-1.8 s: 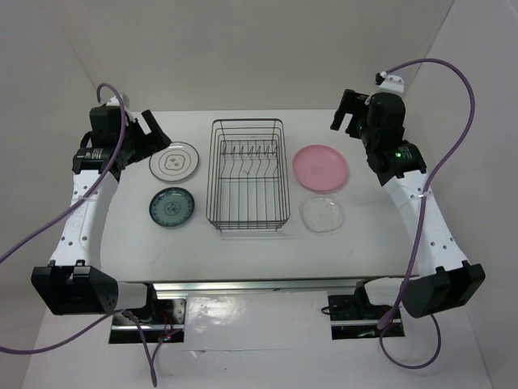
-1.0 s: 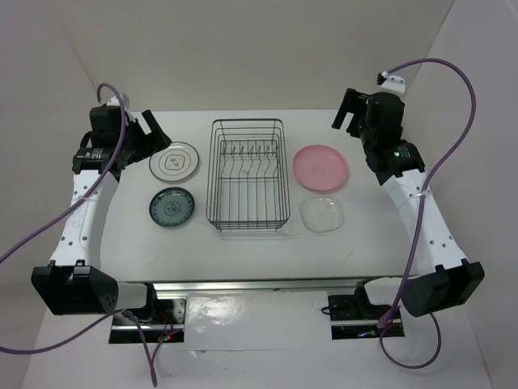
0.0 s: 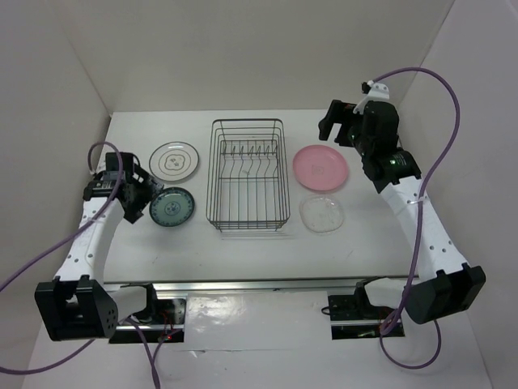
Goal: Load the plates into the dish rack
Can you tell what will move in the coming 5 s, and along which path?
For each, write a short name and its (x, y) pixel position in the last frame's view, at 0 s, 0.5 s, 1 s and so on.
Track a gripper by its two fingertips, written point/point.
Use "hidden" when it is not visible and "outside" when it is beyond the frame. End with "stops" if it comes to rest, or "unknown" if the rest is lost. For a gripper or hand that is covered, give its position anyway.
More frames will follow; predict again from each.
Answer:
blue-green patterned plate: (172, 207) (172, 207) (172, 207) (172, 207) (173, 203) (172, 203) (165, 185) (178, 158) (205, 155) (211, 154) (213, 155)
robot's left gripper: (142, 213)/(160, 191) (148, 231)/(162, 210) (152, 228)/(162, 210) (155, 227)/(162, 215) (160, 219)/(160, 217) (159, 220)/(160, 219) (142, 197)/(143, 196) (156, 163)/(157, 162) (180, 157)/(181, 157) (187, 155)/(188, 155) (188, 155)/(189, 155)
robot's right gripper: (320, 123)/(349, 127) (312, 129)/(340, 131) (310, 128)/(337, 130) (310, 128)/(337, 130) (308, 129)/(335, 131) (307, 127)/(334, 129) (304, 129)/(330, 129) (278, 129)/(296, 123) (255, 142)/(272, 130) (229, 161)/(243, 148) (231, 156)/(240, 147)

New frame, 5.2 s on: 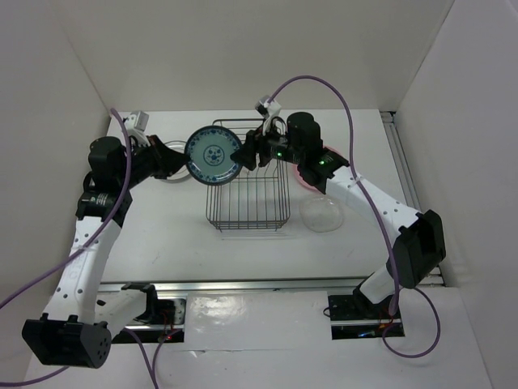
blue-green patterned plate: (214, 156) (214, 157) (213, 156) (220, 149) hidden (290, 130) (282, 133) (279, 137) (274, 145) (273, 153) (272, 156)
robot's left gripper: (188, 155)/(189, 155) (188, 157)/(189, 157) (188, 157)/(189, 157) (174, 158)/(194, 154) (146, 177)/(167, 162) stops
robot's right gripper: (231, 156)/(241, 146) (233, 141)/(239, 136) (232, 144)/(233, 143) (238, 139)/(238, 139) (297, 118)/(297, 118) (299, 131)/(299, 131) (290, 135)/(290, 135) (288, 136)/(288, 136) (285, 141)/(285, 141) (279, 149)/(279, 149) (272, 144)/(281, 143)

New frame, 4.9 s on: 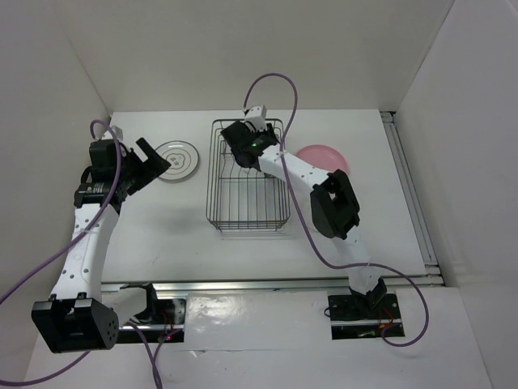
clear glass plate: (321, 214) (321, 214) (321, 214) (321, 214) (321, 214) (321, 214) (321, 214) (319, 216) (319, 215) (337, 188) (335, 154)
robot's left gripper: (147, 178)/(168, 163) (148, 178)/(169, 163) (158, 181)/(178, 167) (155, 180)/(175, 165) stops
robot's right gripper: (273, 145)/(280, 144) (265, 138)/(284, 135) (332, 153)/(360, 160) (322, 210)/(346, 219) (328, 221)/(348, 236) (331, 222)/(353, 235) (331, 223)/(349, 233) (338, 225)/(341, 227) (340, 224)/(340, 224) (358, 205)/(358, 205) (367, 158)/(367, 158)

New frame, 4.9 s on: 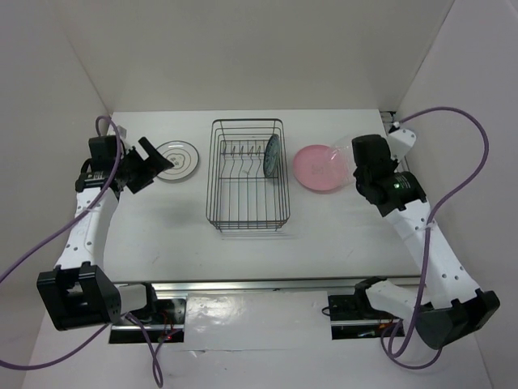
clear glass plate: (346, 160) (292, 128) hidden (273, 126) (277, 124) (275, 124) (270, 124) (268, 120) (266, 125) (264, 132) (262, 140)
robot's right gripper: (372, 169)/(372, 169) (319, 127)/(319, 127) (294, 120)/(294, 120) (282, 124)/(282, 124) (290, 124)/(290, 124) (279, 132)/(279, 132) (276, 128)/(276, 128) (276, 121)/(276, 121) (275, 125)/(275, 125) (272, 132)/(272, 132) (270, 137)/(270, 137)

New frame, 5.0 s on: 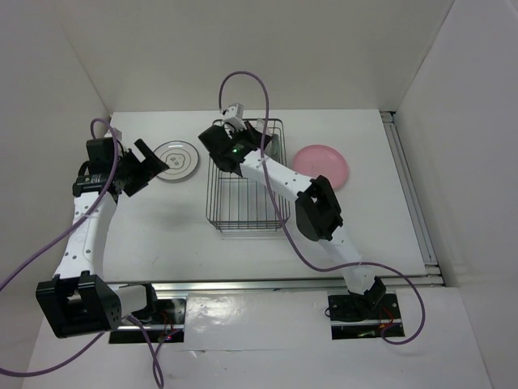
clear glass plate: (262, 141) (264, 149) (264, 154) stops
white plate with dark rim: (174, 160) (174, 160) (174, 160) (174, 160) (174, 160) (174, 160) (174, 160) (175, 159) (176, 155) (161, 135) (176, 122)
robot's left gripper: (147, 182)/(167, 166) (147, 182)/(167, 166) (147, 182)/(167, 166) (147, 182)/(167, 166) (148, 184)/(167, 168) (151, 192)/(163, 171) (156, 186)/(164, 166) (159, 180)/(164, 169) (164, 172)/(166, 169) (145, 150)/(146, 149) (144, 124)/(145, 124)
robot's right gripper: (270, 137)/(270, 137) (267, 140)/(268, 140) (265, 143)/(268, 142) (257, 143)/(263, 142) (281, 94)/(314, 94) (271, 142)/(298, 138) (272, 148)/(298, 142) (273, 146)/(299, 140) (282, 141)/(307, 135) (278, 144)/(302, 139) (272, 138)/(289, 126)

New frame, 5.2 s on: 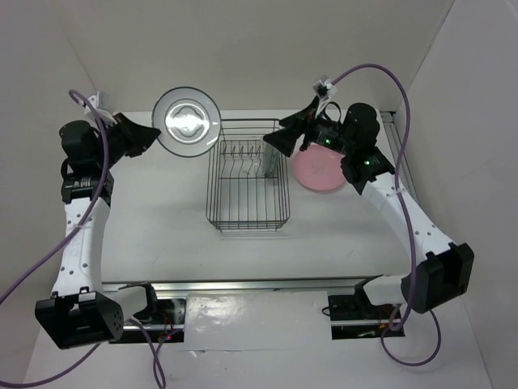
white plate with dark rim: (187, 122) (212, 136) (213, 136) (212, 133) (214, 130) (247, 122) (258, 122) (262, 125) (260, 127) (258, 130) (257, 135)
robot's left gripper: (157, 129)/(158, 129) (180, 137)/(181, 138) (181, 137)/(182, 137) (181, 136)/(182, 136) (180, 135)/(181, 136) (166, 141)/(180, 135) (148, 152)/(164, 137) (131, 155)/(148, 136) (131, 158)/(147, 139) stops
robot's right gripper: (265, 136)/(279, 122) (252, 133)/(263, 118) (245, 136)/(255, 120) (241, 129)/(242, 127) (239, 125)/(239, 124) (259, 124)/(260, 124) (267, 117)/(267, 117) (269, 124)/(269, 124) (263, 124)/(264, 124) (261, 129)/(261, 129) (259, 134)/(259, 134)

